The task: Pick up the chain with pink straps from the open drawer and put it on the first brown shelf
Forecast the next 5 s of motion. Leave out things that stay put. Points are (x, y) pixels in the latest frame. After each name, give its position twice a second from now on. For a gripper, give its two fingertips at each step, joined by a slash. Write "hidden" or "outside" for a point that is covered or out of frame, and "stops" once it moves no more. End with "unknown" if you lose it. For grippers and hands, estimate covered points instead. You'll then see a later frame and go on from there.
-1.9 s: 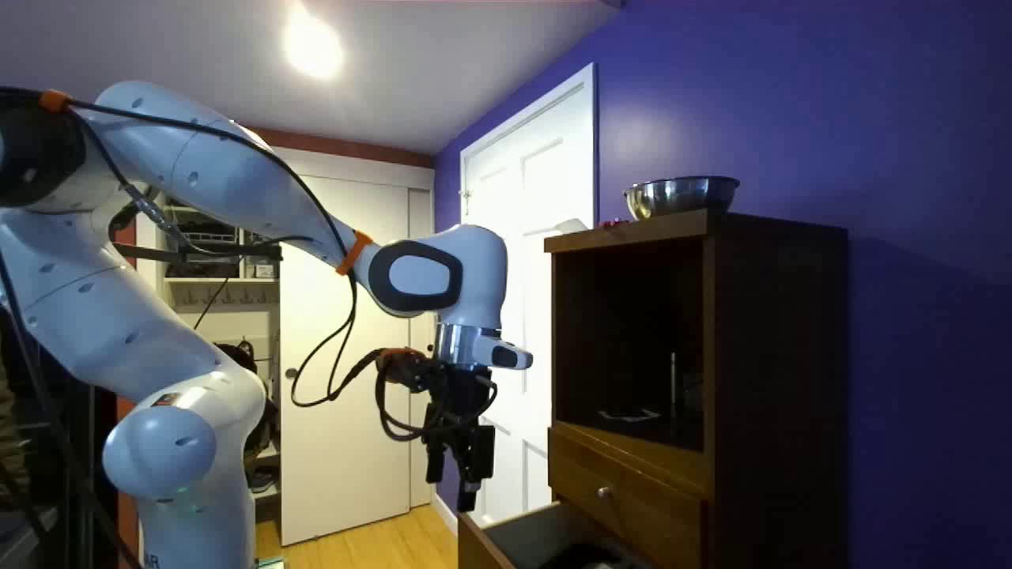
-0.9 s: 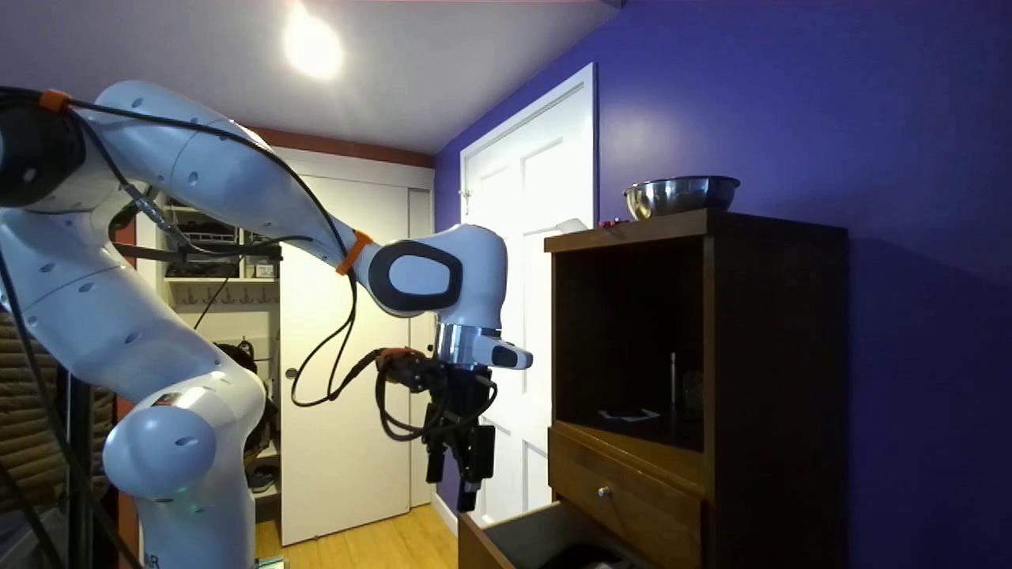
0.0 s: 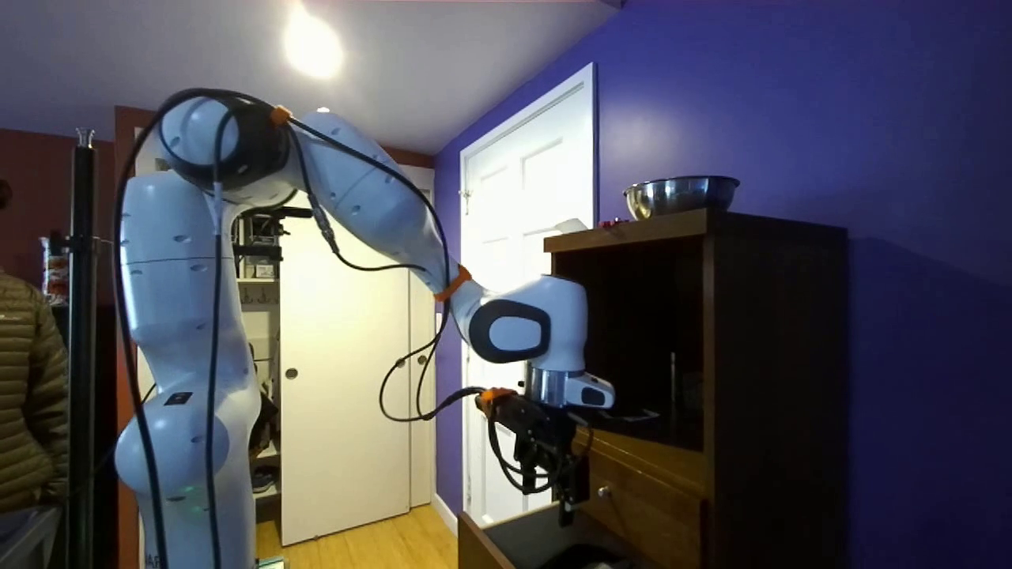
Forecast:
metal chain with purple-pink straps: hidden hidden hidden hidden hidden hidden hidden (561, 552) (552, 535) (546, 512) (552, 488)
gripper: (565, 523)/(530, 495) (573, 527)/(538, 497) outside/(547, 541) outside outside outside outside (581, 553)/(577, 547) (537, 515)/(533, 510) (533, 486)/(528, 481) (552, 449)/(547, 446)

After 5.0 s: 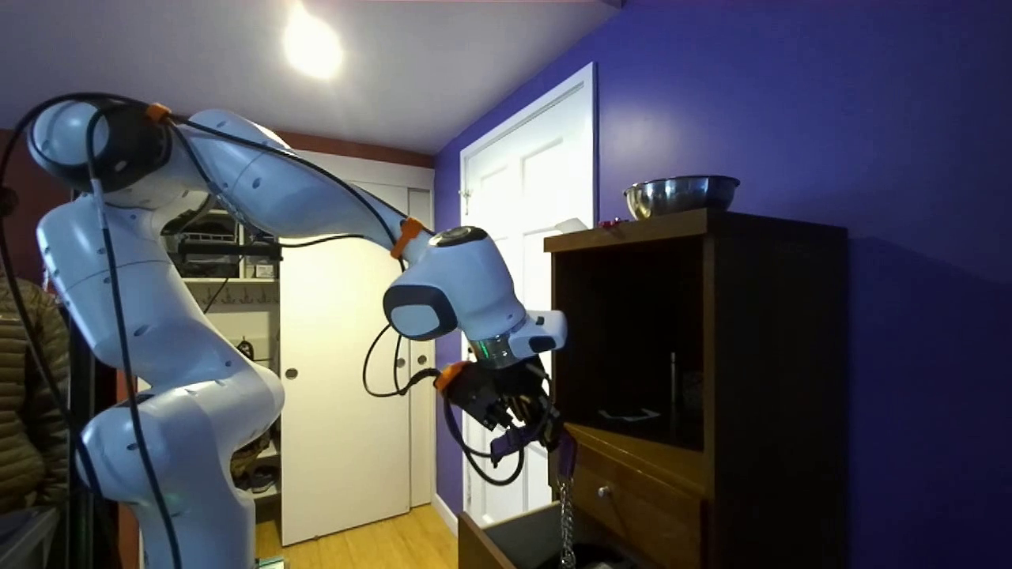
metal chain with purple-pink straps: (552, 488) (563, 454) (558, 444) (568, 415) (578, 386) (591, 381) (607, 392) (622, 402) (623, 406) (626, 403) (633, 406)
gripper: (552, 449)/(547, 446) (572, 392)/(566, 391) (571, 379)/(566, 378) (590, 318)/(584, 319) (596, 278)/(591, 280) (626, 268)/(621, 271) (628, 282)/(624, 283) (638, 293)/(634, 295) (642, 301)/(638, 302) (659, 310)/(655, 310) (685, 308)/(680, 310)

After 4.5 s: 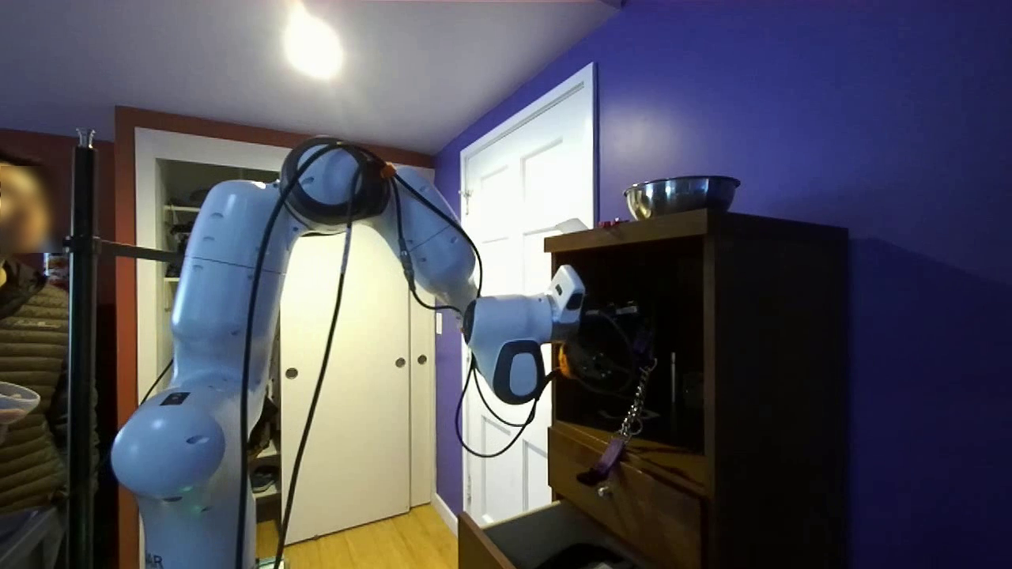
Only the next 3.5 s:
metal chain with purple-pink straps: (626, 403) (633, 406) (640, 409) (647, 414) (642, 422) stops
gripper: (661, 309)/(657, 310) (686, 308)/(681, 309) (689, 317)/(681, 319) (703, 325)/(676, 333) (661, 346)/(624, 356) (653, 384)/(614, 392) (632, 400)/(594, 403) (607, 357)/(574, 360)

